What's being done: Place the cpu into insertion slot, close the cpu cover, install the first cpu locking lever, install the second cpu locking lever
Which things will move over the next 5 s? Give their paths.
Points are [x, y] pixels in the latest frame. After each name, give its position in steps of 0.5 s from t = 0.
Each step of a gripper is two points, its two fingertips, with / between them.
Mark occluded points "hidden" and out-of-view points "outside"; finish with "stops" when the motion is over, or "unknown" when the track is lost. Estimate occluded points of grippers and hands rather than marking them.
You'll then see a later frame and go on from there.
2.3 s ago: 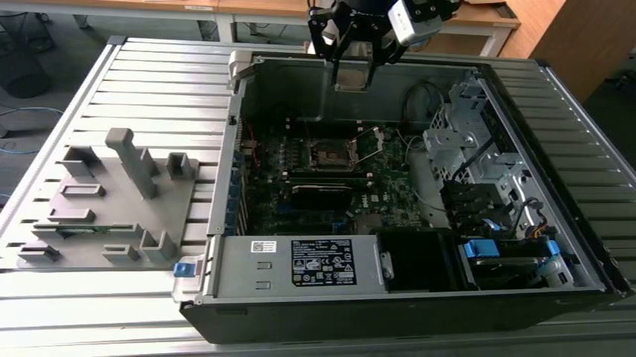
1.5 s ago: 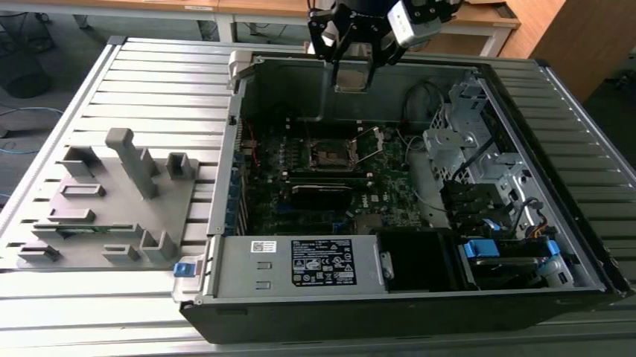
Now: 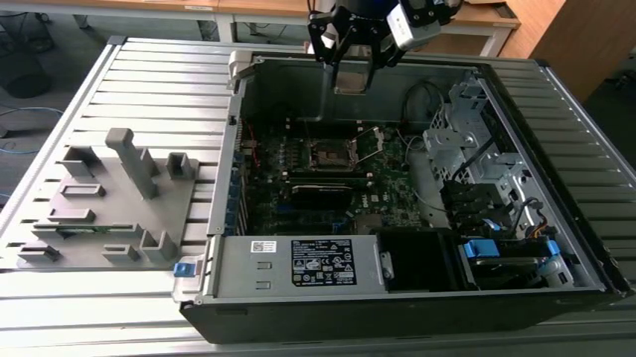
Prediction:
square silver CPU: [351, 83] [351, 84] [350, 85] [350, 86] [350, 87] [349, 90] [349, 92] [347, 95] [346, 98] stops
gripper: [364, 87]/[335, 86] [364, 88]/[335, 88] [363, 90]/[335, 89] [363, 90]/[335, 90] [363, 92]/[335, 91] [363, 94]/[335, 93] [362, 97]/[334, 96] [360, 99]/[333, 98] [359, 101]/[332, 101] stops

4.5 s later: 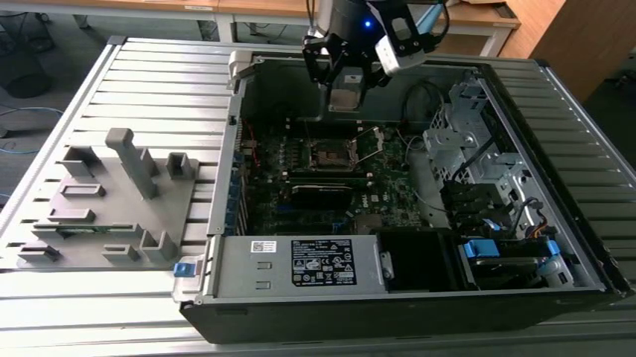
square silver CPU: [345, 100] [343, 102] [342, 104] [342, 108] [340, 110] [340, 110] [340, 111] stops
gripper: [358, 103]/[330, 103] [357, 106]/[330, 105] [356, 108]/[329, 107] [355, 111]/[328, 111] [355, 114]/[328, 114] stops

